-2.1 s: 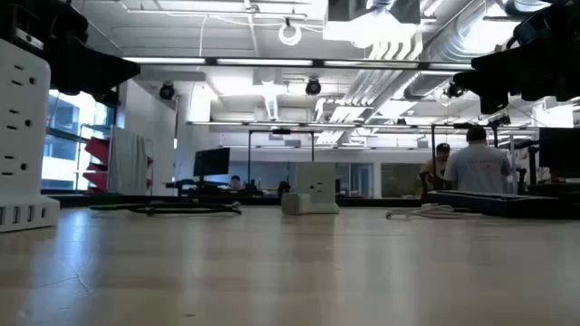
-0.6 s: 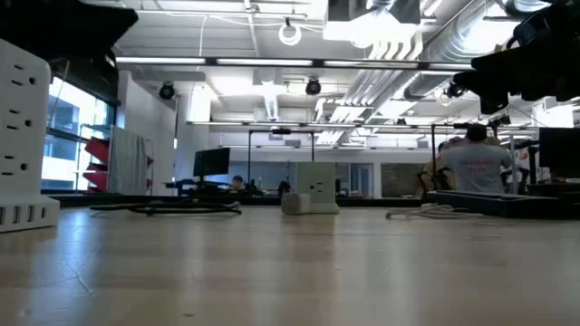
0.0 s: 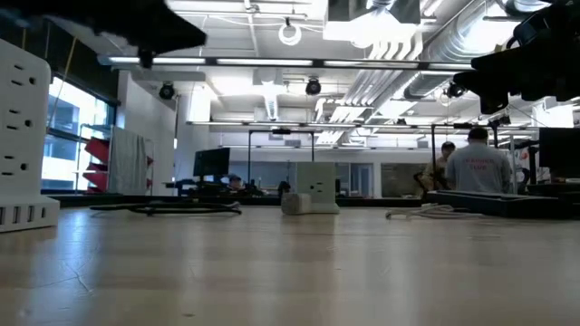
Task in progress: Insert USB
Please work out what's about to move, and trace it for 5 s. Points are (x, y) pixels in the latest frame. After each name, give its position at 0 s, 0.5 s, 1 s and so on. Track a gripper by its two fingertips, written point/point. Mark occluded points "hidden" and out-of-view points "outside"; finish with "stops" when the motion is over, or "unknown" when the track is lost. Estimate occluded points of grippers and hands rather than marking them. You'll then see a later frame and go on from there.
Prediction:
white USB charger: (295, 204) (295, 204) (295, 204) (289, 203) (285, 203) (285, 203) (288, 203) (303, 195) (359, 140) (402, 58) (403, 62)
robot's left gripper: (208, 42)/(209, 40) (278, 114)/(286, 110) (285, 171)/(301, 173) (283, 192)/(301, 196) (285, 183)/(300, 188) (272, 191)/(281, 200) (273, 199)/(284, 205) (286, 214)/(291, 216) (368, 142)/(370, 139) (409, 73)/(408, 63) (407, 77)/(409, 69)
robot's right gripper: (468, 69)/(454, 82) (468, 69)/(454, 82) (468, 69)/(454, 82) (468, 69)/(454, 82) (468, 69)/(454, 82) (468, 69)/(454, 82) (468, 69)/(454, 82) (468, 69)/(454, 82) (468, 69)/(454, 82) (467, 63)/(453, 79) (457, 45)/(445, 63)

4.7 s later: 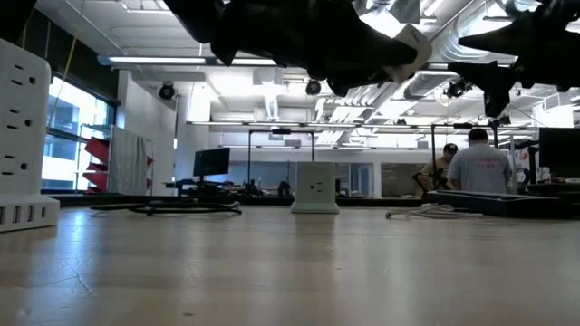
white USB charger: (406, 53) (401, 68) (390, 89) (390, 89) (391, 87) (391, 88) (387, 96) (386, 98) (395, 101) (447, 109) (493, 132)
robot's left gripper: (411, 71)/(411, 61) (404, 83)/(406, 74) (392, 104)/(395, 93) (391, 106)/(395, 95) (393, 104)/(396, 93) (391, 108)/(395, 98) (389, 112)/(393, 102) (389, 111)/(393, 101) (365, 142)/(371, 136) (297, 173)/(308, 178) (271, 166)/(282, 171)
robot's right gripper: (455, 47)/(447, 68) (462, 45)/(445, 59) (431, 41)/(412, 39) (425, 104)/(390, 69) (397, 117)/(374, 86) (395, 105)/(382, 87) (398, 105)/(375, 74) (392, 109)/(375, 85) (397, 109)/(386, 98) (462, 116)/(463, 117) (498, 129)/(504, 132)

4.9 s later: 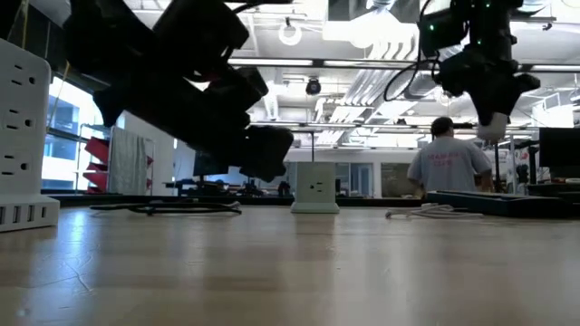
white USB charger: (492, 127) (495, 155) (496, 167) (496, 169) (496, 170) (498, 174) (501, 178) (501, 180) (490, 170) (472, 167) (459, 174)
black power strip: (497, 204) (497, 204) (497, 204) (497, 204) (497, 204) (497, 204) (498, 204) (498, 202) (493, 194) (476, 194) (468, 200)
robot's right gripper: (491, 126)/(500, 128) (508, 154)/(498, 154) (520, 176)/(507, 175) (505, 170)/(494, 169) (504, 171)/(493, 170) (512, 183)/(501, 182) (509, 185)/(498, 185) (515, 191)/(499, 188) (509, 184)/(495, 182) (502, 168)/(483, 164) (500, 172)/(482, 169)

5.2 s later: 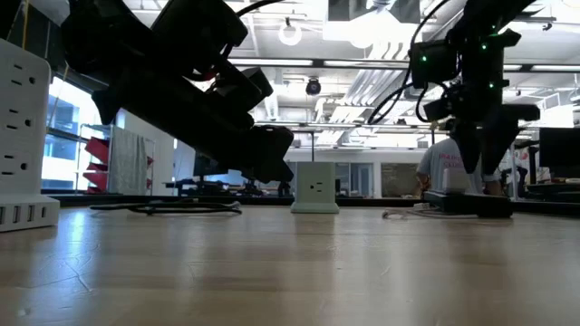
white USB charger: (455, 180) (454, 180) (464, 180) (475, 180) (485, 180) stops
black power strip: (468, 204) (467, 204) (474, 204) (481, 204) (488, 204) stops
white USB cable: (430, 212) (427, 212) (435, 212) (443, 213) (450, 213) stops
robot's left gripper: (278, 172)/(289, 176) (278, 172)/(289, 176) (279, 172)/(289, 176) (279, 171)/(289, 176) (279, 172)/(290, 176) (279, 172)/(289, 177) (280, 173)/(290, 177) (280, 174)/(291, 178) (281, 175)/(291, 180) (279, 175)/(289, 180) (315, 155)/(325, 156)
robot's right gripper: (487, 176)/(472, 174) (489, 198)/(478, 194) (526, 185)/(512, 180) (435, 155)/(433, 152) (407, 208)/(409, 204) (414, 212)/(417, 207) (413, 210)/(418, 208) (417, 213)/(417, 213) (395, 145)/(395, 145) (428, 116)/(428, 116) (412, 145)/(412, 145)

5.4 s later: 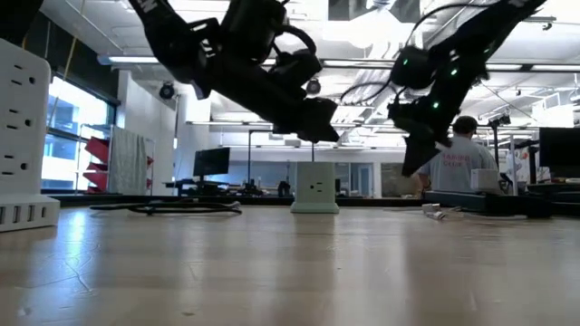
white USB cable: (452, 213) (447, 209) (442, 205) (438, 196) (438, 172) (439, 163) (440, 166) (437, 170) (435, 178) (444, 184) (459, 189)
robot's left gripper: (327, 134)/(336, 137) (320, 143)/(329, 146) (323, 142)/(331, 145) (324, 139)/(333, 141) (357, 89)/(365, 87) (393, 78)/(401, 75) (401, 76)/(408, 72) (404, 71)/(405, 71) (408, 103)/(408, 103) (409, 111)/(409, 111) (388, 127)/(391, 126)
robot's right gripper: (404, 178)/(405, 178) (415, 215)/(418, 212) (423, 222)/(423, 222) (387, 135)/(387, 135) (387, 54)/(387, 54) (381, 33)/(381, 33) (382, 48)/(382, 48) (383, 54)/(383, 54) (390, 87)/(390, 89) (397, 104)/(397, 106) (402, 94)/(402, 94)

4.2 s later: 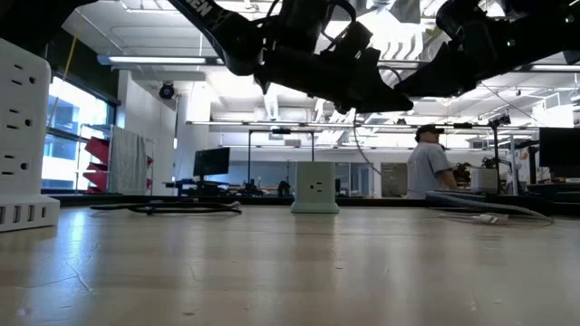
white USB cable: (434, 181) (450, 186) (466, 191) (481, 196) (480, 195) (480, 199) stops
robot's left gripper: (410, 105)/(410, 105) (408, 113)/(408, 113) (355, 137)/(359, 137) (278, 161)/(283, 164) (229, 171)/(235, 174) (214, 182)/(220, 184) (214, 180)/(220, 182) (214, 180)/(220, 182) (214, 180)/(220, 182) (216, 177)/(222, 179) (217, 175)/(223, 177)
robot's right gripper: (393, 94)/(393, 97) (397, 106)/(397, 106) (415, 87)/(415, 87) (471, 123)/(471, 123) (482, 143)/(482, 143) (485, 147)/(485, 147) (479, 151)/(479, 151) (480, 156)/(480, 156) (481, 159)/(481, 159) (482, 165)/(482, 165) (480, 166)/(480, 166)

